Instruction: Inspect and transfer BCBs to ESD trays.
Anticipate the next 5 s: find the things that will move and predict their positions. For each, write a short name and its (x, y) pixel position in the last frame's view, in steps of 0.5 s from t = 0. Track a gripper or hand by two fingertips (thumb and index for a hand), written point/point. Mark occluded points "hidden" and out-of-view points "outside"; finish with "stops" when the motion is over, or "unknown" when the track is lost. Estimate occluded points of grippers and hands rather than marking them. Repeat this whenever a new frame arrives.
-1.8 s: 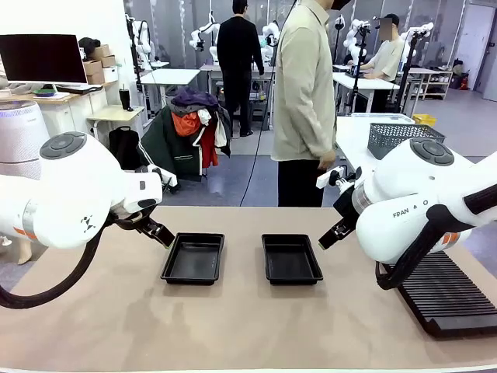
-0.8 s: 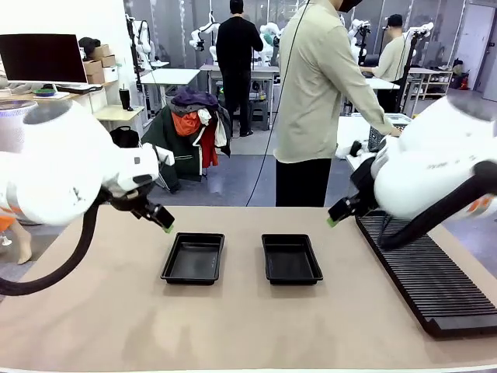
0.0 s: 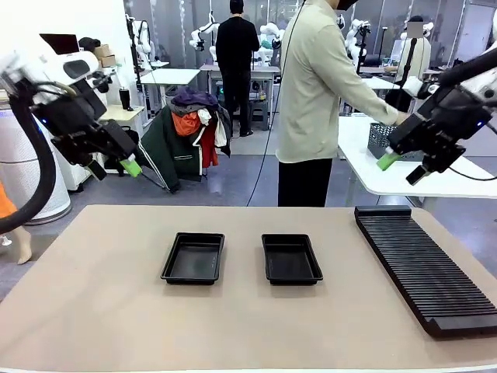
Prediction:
green circuit board: hidden hidden (390, 87) (391, 92) (391, 96) (391, 98) (390, 96) (389, 97) (390, 98) (390, 97) (394, 92)
hand on the left: (412, 127)/(417, 131) (408, 93)/(412, 97) (394, 81)/(398, 85) (382, 93)/(382, 98) (378, 100)/(378, 104) (386, 98)/(386, 102) (391, 96)/(391, 99) (391, 96)/(391, 100) (390, 96)/(392, 101) (390, 96)/(394, 102) (392, 93)/(395, 99)
hand on the right: outside outside (385, 78)/(394, 75) (388, 88)/(402, 81) (381, 96)/(401, 87) (383, 95)/(392, 94) (382, 93)/(388, 92) (381, 93)/(386, 92) (379, 94)/(385, 94) (374, 92)/(380, 91) outside
robot's left gripper: (135, 172)/(104, 176) (109, 143)/(76, 155) (105, 121)/(69, 138) (99, 112)/(62, 129) (105, 105)/(66, 122) (106, 105)/(67, 122) (106, 105)/(67, 122) (106, 105)/(67, 122) (105, 103)/(65, 121) (102, 89)/(59, 111) (98, 87)/(52, 105)
robot's right gripper: (410, 182)/(383, 166) (457, 159)/(430, 131) (495, 147)/(468, 116) outside/(486, 101) outside/(494, 81) outside outside stops

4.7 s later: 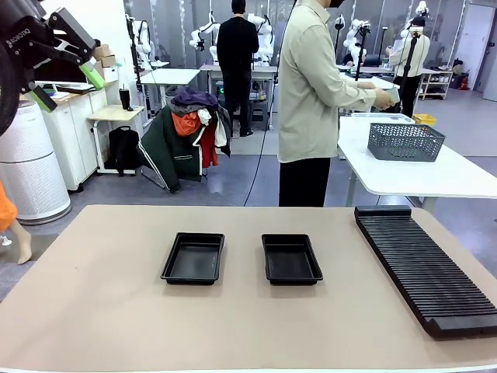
green circuit board: (390, 96) (396, 89) (394, 90) (393, 91) (383, 95) (368, 99) (368, 136) (412, 181) (421, 233) (420, 243) (420, 249)
hand on the left: (391, 96)/(394, 103) (394, 90)/(395, 97) (393, 92)/(393, 99) (392, 95)/(391, 100) (383, 97)/(381, 103) (369, 99)/(367, 106) (329, 130)/(328, 138) (281, 167)/(280, 176) (272, 168)/(272, 177) (265, 169)/(265, 177) (259, 172)/(259, 180)
hand on the right: (372, 90)/(377, 89) outside outside outside outside (365, 88)/(371, 91) (369, 126)/(377, 127) (415, 169)/(423, 172) (422, 219)/(429, 224) (422, 227)/(433, 234) (419, 207)/(433, 214)
robot's left gripper: (100, 86)/(57, 107) (97, 87)/(51, 105) (97, 85)/(50, 102) (97, 85)/(50, 102) (97, 85)/(50, 102) (97, 84)/(51, 101) (104, 75)/(60, 95) stops

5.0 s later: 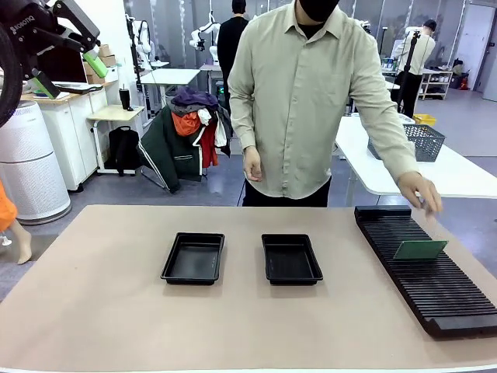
green circuit board: hidden hidden hidden hidden hidden hidden (410, 134) (405, 94) (397, 89) (398, 92) (399, 98)
hand on the left: (259, 172)/(259, 180) (279, 181)/(276, 189) (312, 168)/(309, 175) (357, 140)/(353, 146) (398, 120)/(396, 126) (405, 138)/(411, 142) (413, 130)/(413, 136) (414, 87)/(417, 92) (402, 82)/(406, 86) (393, 89)/(396, 93) (381, 101)/(379, 106)
hand on the right: (419, 207)/(433, 214) (360, 166)/(368, 170) outside outside outside outside outside outside (391, 77)/(402, 73) (391, 86)/(406, 78) (388, 100)/(407, 87)
robot's right gripper: outside outside outside outside outside outside (474, 164)/(486, 184) (453, 185)/(470, 210) (437, 200)/(451, 225) (430, 210)/(443, 235) (426, 218)/(439, 244)

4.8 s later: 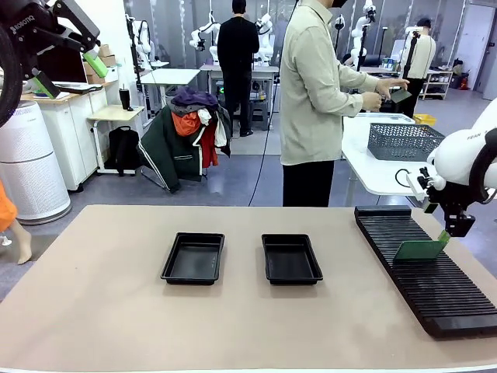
green circuit board: (401, 95) (397, 103) (394, 103) (392, 100) (392, 99) (391, 100) (395, 97) (399, 93) (403, 89) (401, 90) (399, 91)
hand on the left: (381, 99)/(380, 104) (381, 104)/(379, 109) (387, 101)/(386, 106) (395, 98)/(394, 103) (394, 98)/(394, 103) (394, 98)/(395, 103) (398, 96)/(397, 101) stops
hand on the right: (389, 97)/(408, 82) (385, 105)/(405, 94) (385, 101)/(396, 97) (382, 96)/(389, 95) (381, 95)/(387, 93) (379, 95)/(384, 94) (368, 101)/(373, 101) (357, 107)/(362, 108) (346, 113)/(350, 114) (349, 115)/(355, 116) (348, 116)/(355, 117)
robot's right gripper: (428, 215)/(441, 240) (422, 226)/(436, 251) (416, 232)/(429, 257) (416, 232)/(429, 256) (414, 233)/(428, 257) (416, 236)/(430, 259) (418, 237)/(431, 259) (417, 240)/(429, 259) (417, 241)/(427, 258) (417, 243)/(426, 257) (419, 248)/(424, 255)

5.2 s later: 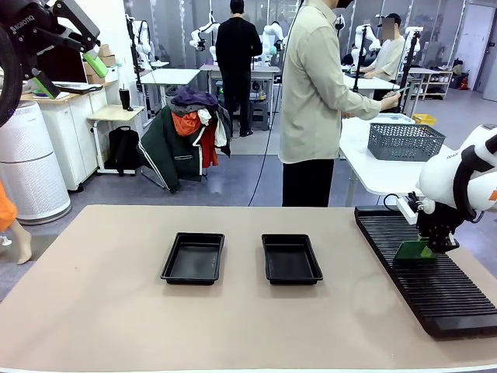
green circuit board: (420, 249) (419, 249) (419, 245) (423, 237) (440, 223) (470, 237) (484, 248) (488, 247) (491, 246) (491, 246) (476, 242)
green circuit board: (398, 92) (379, 92) (358, 111) (347, 135) (387, 164) (416, 215) (424, 243) (423, 250) (423, 256) stops
hand on the left: (399, 94)/(398, 100) (386, 98)/(385, 105) (355, 113)/(352, 125) (319, 133)/(316, 147) (278, 157)/(283, 162) (275, 158)/(282, 163) (274, 158)/(281, 164) (274, 159)/(280, 165) (273, 160)/(279, 166) (269, 161)/(275, 167) (280, 162)/(285, 168)
hand on the right: (347, 116)/(353, 117) (367, 91)/(375, 90) (357, 104)/(365, 104) (351, 127)/(358, 129) (391, 155)/(398, 158) (415, 202)/(421, 207) (423, 230)/(428, 237) (422, 238)/(428, 245) (423, 240)/(431, 246) (431, 214)/(452, 220) (406, 152)/(419, 155)
robot's right gripper: (420, 249)/(423, 254) (421, 251)/(422, 252) (422, 250)/(422, 251) (428, 236)/(428, 237) (442, 225)/(443, 225) (479, 241)/(480, 242) outside outside stops

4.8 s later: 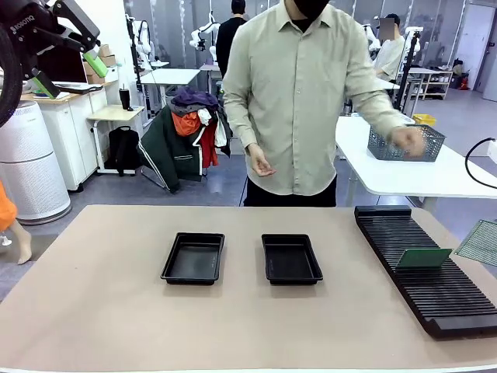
green circuit board: (490, 246) (455, 238) (420, 230) (373, 223) (307, 215) (257, 218) (222, 228) (202, 239) (194, 245) (192, 249) (191, 252)
hand on the left: (269, 166)/(275, 173) (297, 155)/(301, 162) (325, 144)/(327, 151) (361, 121)/(362, 127) (387, 118)/(389, 124) (397, 133)/(401, 138) (398, 136)/(402, 141) (394, 106)/(398, 111) (391, 82)/(395, 86) (386, 85)/(389, 90) (379, 98)/(381, 103)
hand on the right: (406, 152)/(419, 155) outside outside outside outside outside outside outside (378, 68)/(386, 64) (380, 76)/(389, 71) (383, 88)/(395, 82)
robot's right gripper: outside outside (435, 239)/(435, 239) (369, 226)/(369, 226) (305, 218)/(305, 218) (251, 221)/(251, 220) (217, 230)/(216, 229) (200, 241)/(200, 240) (192, 244)/(192, 244) (192, 250)/(192, 249) (190, 252)/(190, 252)

